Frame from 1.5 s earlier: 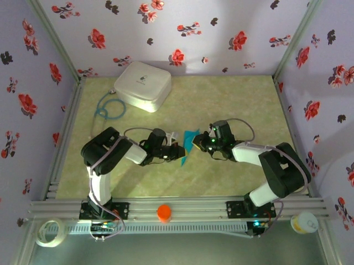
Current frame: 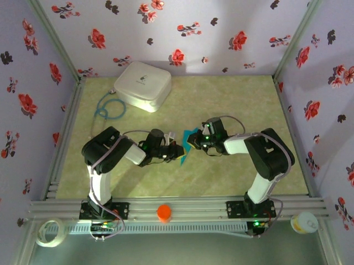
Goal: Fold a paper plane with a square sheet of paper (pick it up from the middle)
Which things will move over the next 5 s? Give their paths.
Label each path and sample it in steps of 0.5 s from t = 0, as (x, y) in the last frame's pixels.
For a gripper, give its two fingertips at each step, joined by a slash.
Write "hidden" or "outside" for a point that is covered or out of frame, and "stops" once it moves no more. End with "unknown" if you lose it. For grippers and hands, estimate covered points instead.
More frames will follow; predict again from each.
robot's left gripper: (186, 153)/(186, 153) (186, 154)/(186, 154) (186, 153)/(186, 153) (186, 153)/(186, 153) (184, 154)/(186, 153) (185, 156)/(186, 155) (184, 157)/(185, 156) (183, 158)/(183, 158) (181, 159)/(183, 158) stops

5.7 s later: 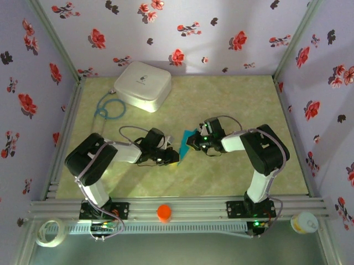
robot's left gripper: (178, 162)/(180, 161) (178, 162)/(179, 162) (178, 162)/(178, 162) (174, 162)/(176, 162) (186, 151)/(186, 151) (184, 152)/(184, 152) (184, 154)/(184, 154) stops
robot's right gripper: (187, 144)/(187, 144) (187, 144)/(187, 144) (187, 144)/(187, 144) (187, 144)/(187, 144) (187, 144)/(187, 144) (187, 144)/(187, 144) (192, 138)/(193, 139) (184, 145)/(185, 146) (188, 144)/(189, 144) (194, 140)/(195, 141) (201, 133)/(202, 135)

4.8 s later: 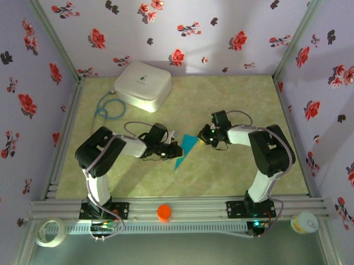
robot's left gripper: (184, 156)/(184, 156) (184, 156)/(184, 156) (184, 156)/(184, 156) (185, 156)/(185, 156) (185, 157)/(185, 157) (188, 157)/(188, 157) (190, 157)/(190, 157) (187, 158)/(187, 158) (183, 162)/(184, 162) (180, 165)/(180, 164) (184, 162)/(184, 162)
robot's right gripper: (199, 137)/(200, 138) (190, 134)/(191, 135) (194, 137)/(195, 138) (192, 133)/(193, 134) (189, 145)/(189, 145) stops

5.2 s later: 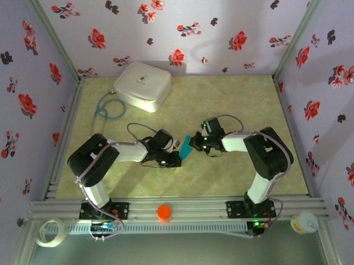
robot's left gripper: (181, 166)/(182, 166) (174, 171)/(175, 170) (174, 165)/(179, 164) (175, 168)/(178, 169) (175, 169)/(175, 169) (173, 163)/(177, 163) (187, 150)/(187, 150) (186, 154)/(186, 154) stops
robot's right gripper: (190, 145)/(190, 145) (190, 145)/(191, 145) (190, 145)/(191, 145) (191, 145)/(191, 145) (191, 145)/(191, 145) (191, 144)/(191, 145) (191, 144)/(191, 144) (192, 140)/(192, 141) (195, 140)/(195, 140) (204, 131)/(204, 132) (198, 139)/(198, 139)

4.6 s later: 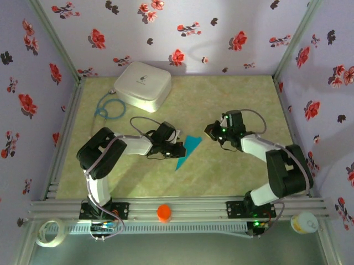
robot's left gripper: (186, 155)/(186, 155) (185, 156)/(185, 156) (185, 156)/(185, 156) (185, 156)/(185, 156) (185, 156)/(185, 156) (185, 156)/(185, 156) (185, 156)/(185, 156) (184, 157)/(184, 157) (178, 148)/(179, 148) (170, 151)/(173, 150) (175, 156)/(177, 155)
robot's right gripper: (204, 131)/(205, 131) (196, 141)/(197, 141) (192, 140)/(192, 140) (193, 139)/(193, 140) (193, 137)/(194, 137) (190, 140)/(190, 140) (198, 140)/(198, 140) (203, 138)/(204, 139) (197, 146)/(198, 147) (192, 149)/(194, 150) (190, 152)/(191, 153)

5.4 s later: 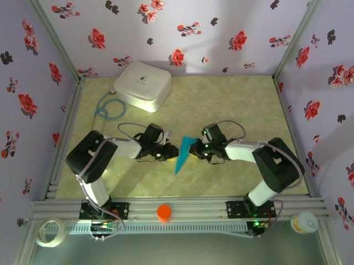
blue folded paper plane: (186, 151) (186, 151) (185, 150) (179, 147) (171, 146) (169, 146) stops
robot's left gripper: (177, 157)/(180, 156) (179, 157)/(181, 157) (183, 159)/(184, 159) (178, 150)/(178, 150) (168, 151)/(168, 151) (168, 152)/(168, 152) (167, 153)/(169, 153) (169, 151)/(169, 151) (167, 151)/(167, 151) stops

